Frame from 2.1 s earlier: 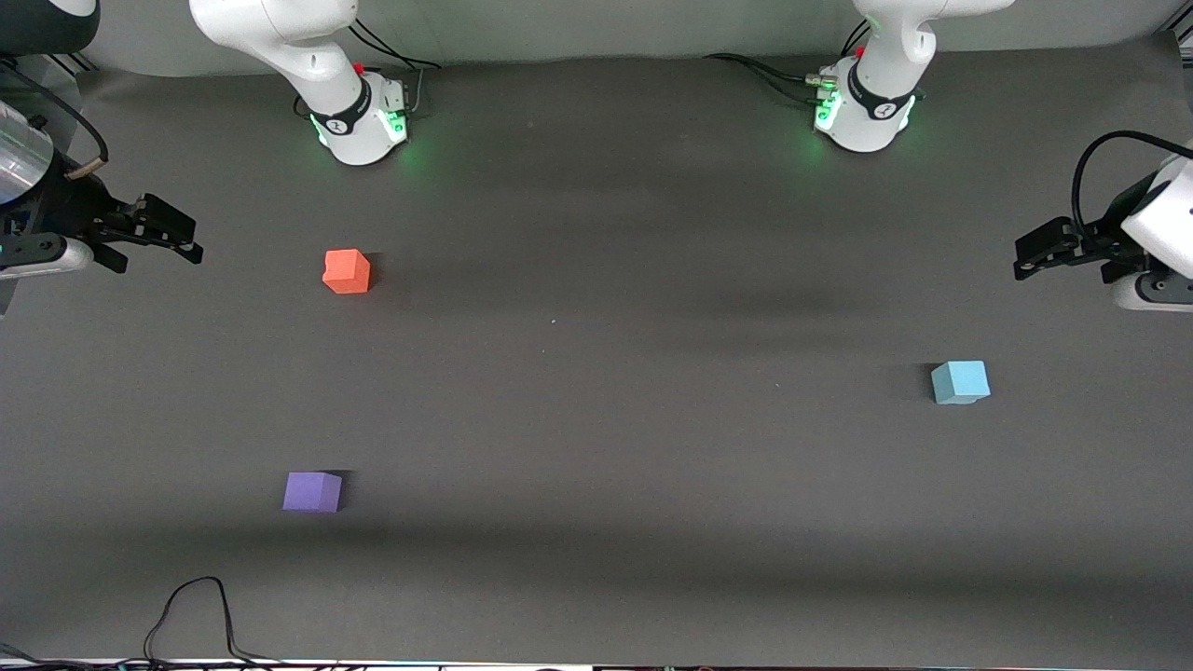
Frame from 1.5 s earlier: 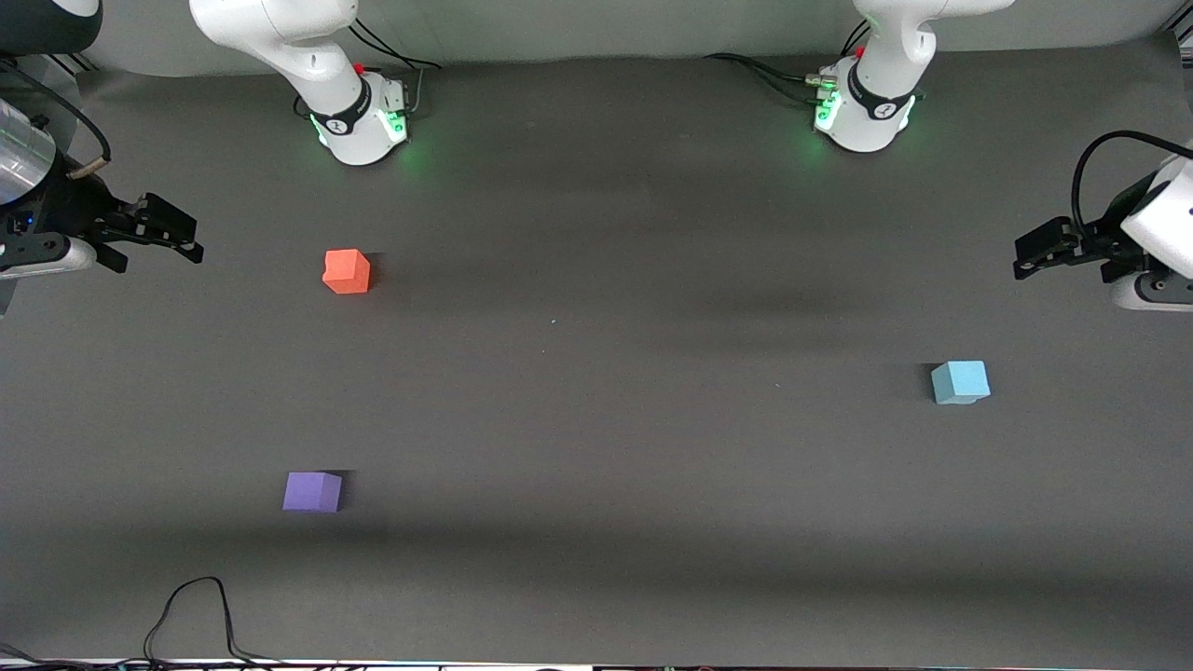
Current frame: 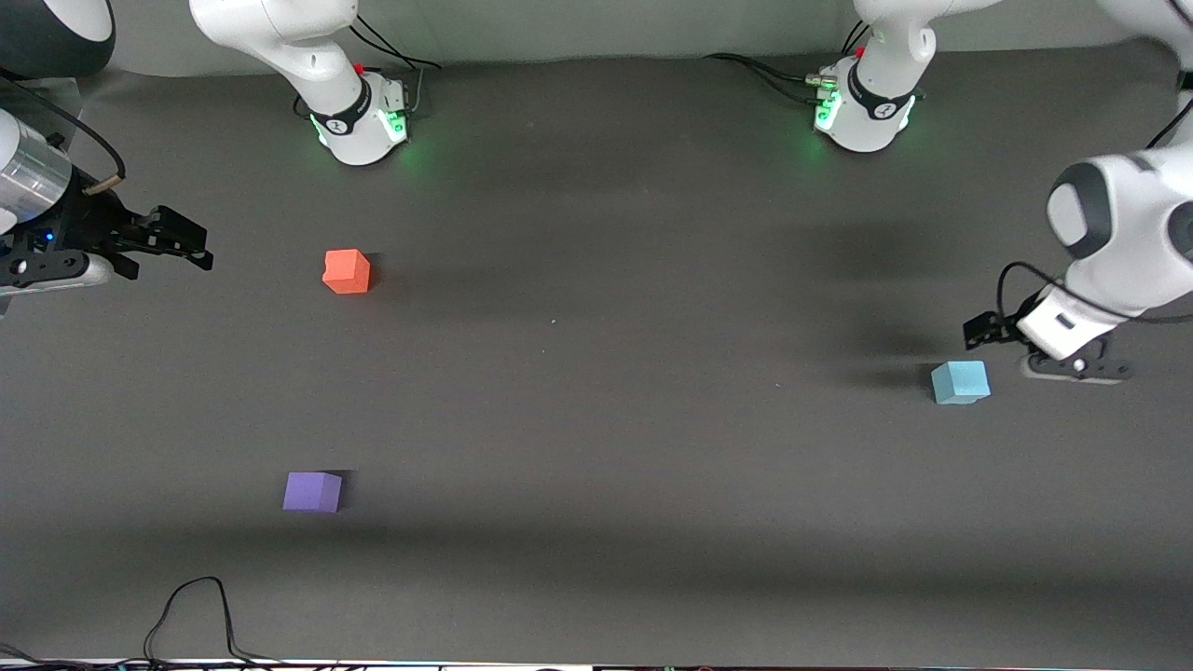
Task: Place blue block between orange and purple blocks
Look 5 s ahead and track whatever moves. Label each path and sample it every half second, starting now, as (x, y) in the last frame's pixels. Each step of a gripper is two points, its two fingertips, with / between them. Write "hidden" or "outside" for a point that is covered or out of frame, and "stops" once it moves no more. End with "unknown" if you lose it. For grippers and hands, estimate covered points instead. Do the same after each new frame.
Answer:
light blue block: (960, 382) (960, 382) (956, 381) (929, 377) (886, 371) (765, 358) (645, 346) (563, 337) stops
robot's left gripper: (972, 344)/(1030, 349) (941, 375)/(993, 379) (943, 381)/(978, 384) (963, 387)/(995, 389) (851, 366)/(889, 365) (600, 330)/(633, 326) (547, 324)/(576, 324) (541, 334)/(579, 333) (594, 367)/(651, 361) (815, 393)/(875, 389) (965, 355)/(1031, 354)
robot's right gripper: (140, 273)/(208, 265) (141, 273)/(209, 265) (142, 274)/(210, 265) (142, 274)/(210, 266) (142, 274)/(209, 266) (142, 275)/(209, 267) (146, 283)/(213, 275) (157, 292)/(222, 284) (187, 300)/(252, 290) (305, 301)/(373, 288) (459, 317)/(521, 304)

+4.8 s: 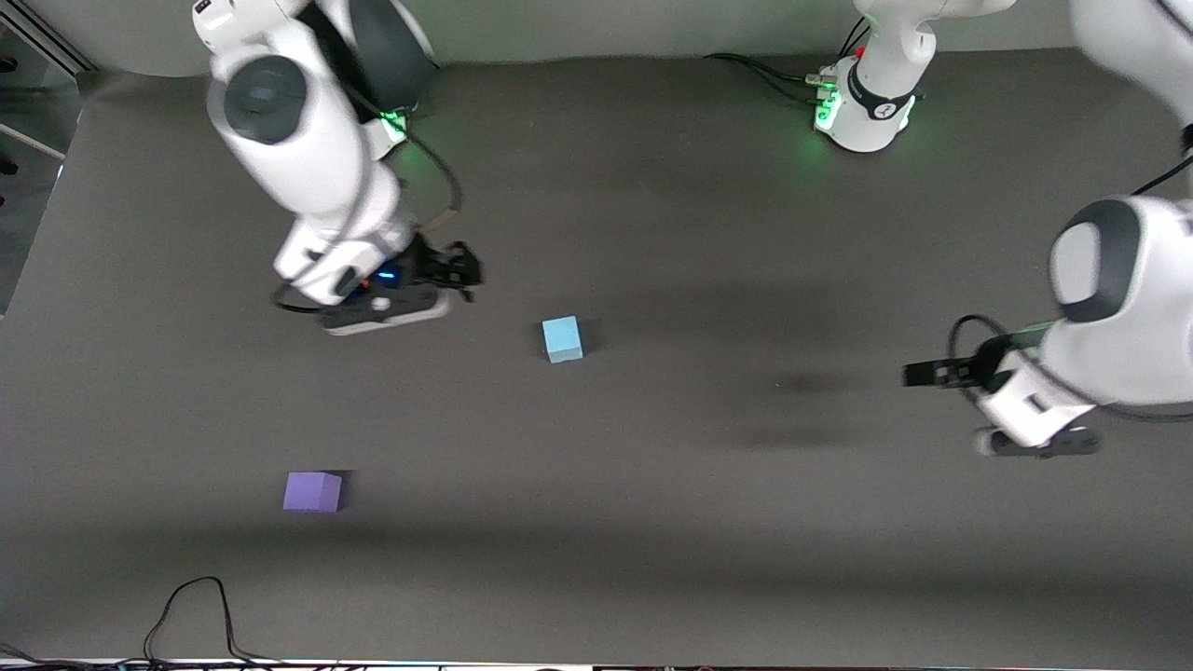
light blue block: (563, 337) (563, 337) (563, 337) (563, 340) (562, 342) (552, 342) (478, 349) (340, 367) (324, 376) (336, 380) (339, 380)
robot's left gripper: (905, 379)/(966, 377) (998, 331)/(1071, 329) (1030, 289)/(1109, 286) (1027, 266)/(1107, 264) (1020, 264)/(1102, 263) (1016, 262)/(1098, 262) (1010, 262)/(1091, 263) (1012, 262)/(1093, 263) (1009, 256)/(1089, 256) stops
robot's right gripper: (396, 310)/(462, 297) (490, 330)/(548, 318) (545, 331)/(594, 320) (537, 343)/(586, 333) (534, 344)/(579, 335) (542, 345)/(570, 340) (461, 353)/(493, 349) (311, 366)/(344, 363) (301, 376)/(330, 373) (321, 381)/(348, 379) (320, 382)/(354, 379)

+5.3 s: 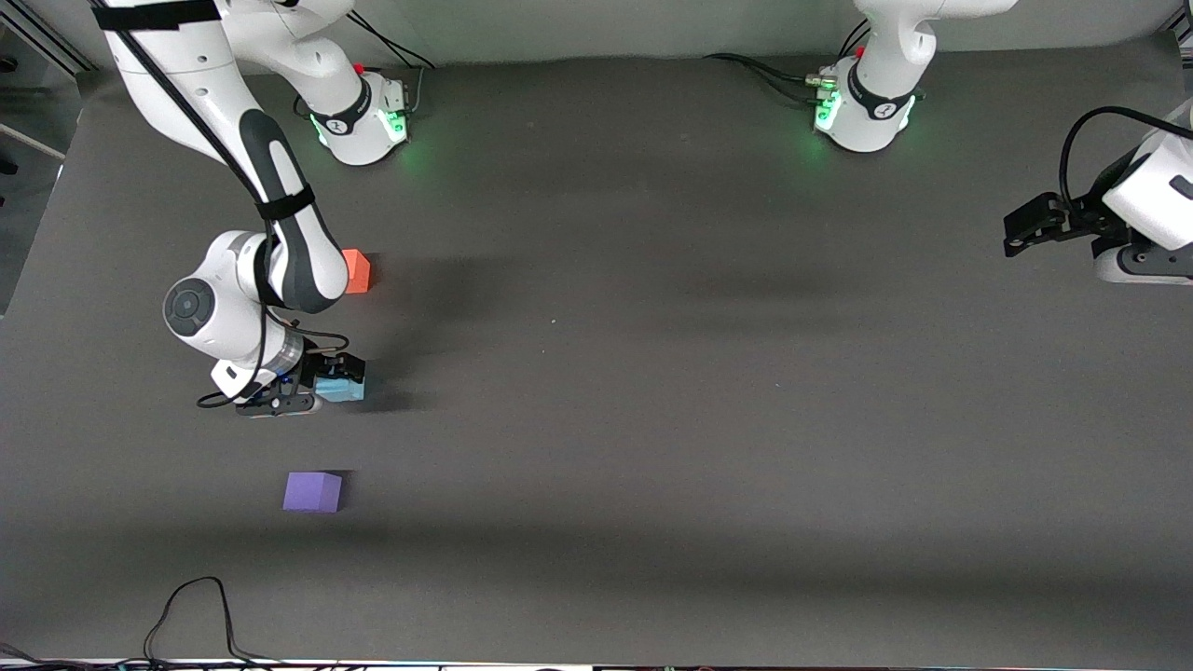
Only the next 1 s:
robot's right gripper: (312, 382)/(358, 378) (291, 375)/(339, 369) (211, 331)/(265, 320)

